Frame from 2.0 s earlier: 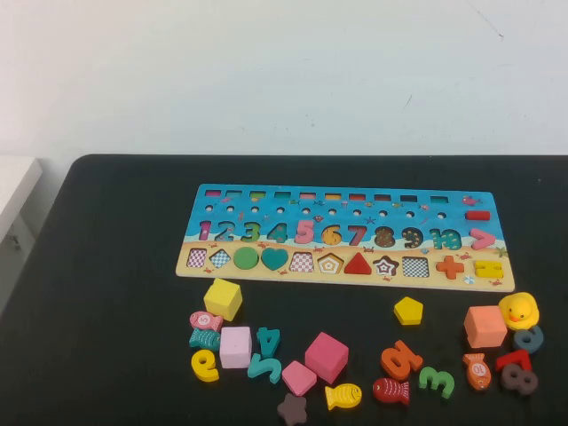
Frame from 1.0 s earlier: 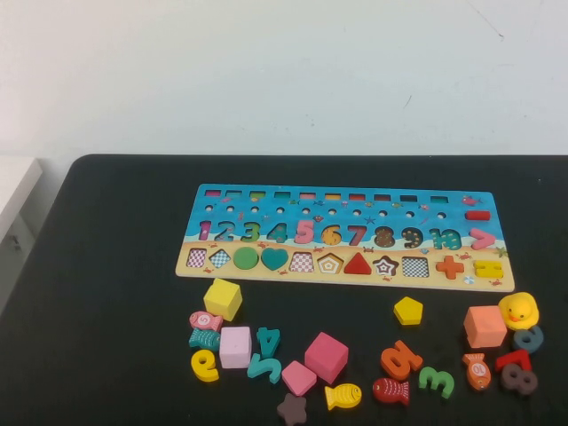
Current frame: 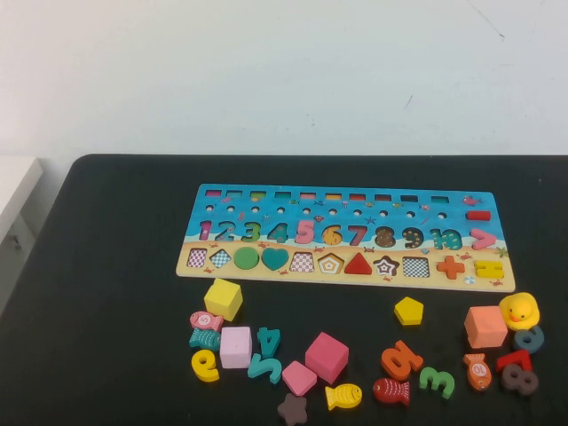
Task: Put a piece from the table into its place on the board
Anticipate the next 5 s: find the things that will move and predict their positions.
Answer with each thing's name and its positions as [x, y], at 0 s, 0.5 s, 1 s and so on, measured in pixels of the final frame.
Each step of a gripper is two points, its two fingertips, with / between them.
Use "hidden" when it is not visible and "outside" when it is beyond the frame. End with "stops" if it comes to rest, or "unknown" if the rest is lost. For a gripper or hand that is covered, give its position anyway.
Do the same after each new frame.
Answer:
yellow pentagon piece: [408, 311] [408, 311] [408, 311] [408, 311] [408, 311] [408, 311] [408, 311] [408, 311] [408, 311] [403, 280] [383, 246]
robot's right gripper: outside outside outside outside [528, 252]/[529, 252] [406, 291]/[431, 280] [395, 308]/[428, 296] [391, 313]/[424, 301] [395, 311]/[419, 302] [386, 267]/[411, 258] [376, 236]/[400, 227]

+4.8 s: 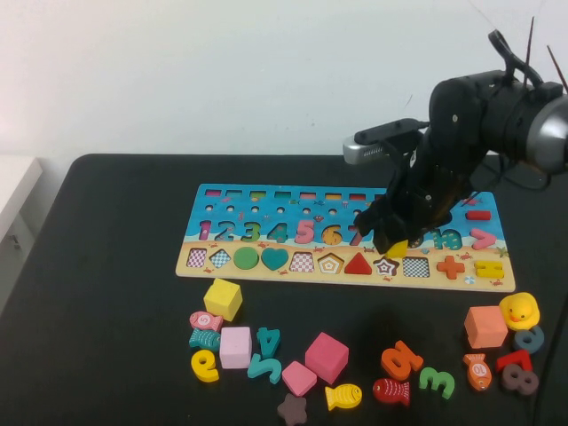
yellow pentagon piece: [395, 245] [365, 248] [334, 251] [330, 260] [331, 257] [331, 260] stops
robot's right gripper: [380, 245]/[405, 236] [361, 246]/[385, 239] [316, 249]/[340, 242] [318, 266]/[342, 258] [317, 256]/[341, 248] [318, 261]/[342, 252] [320, 262]/[344, 253] [315, 263]/[348, 253] [334, 227]/[356, 213] [448, 213]/[449, 212] [513, 241]/[515, 240]

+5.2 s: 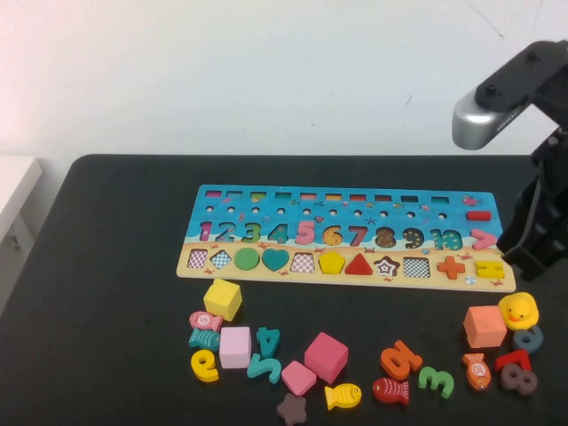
robot's right gripper: [508, 245]/[509, 243] outside outside outside outside outside outside outside outside outside outside

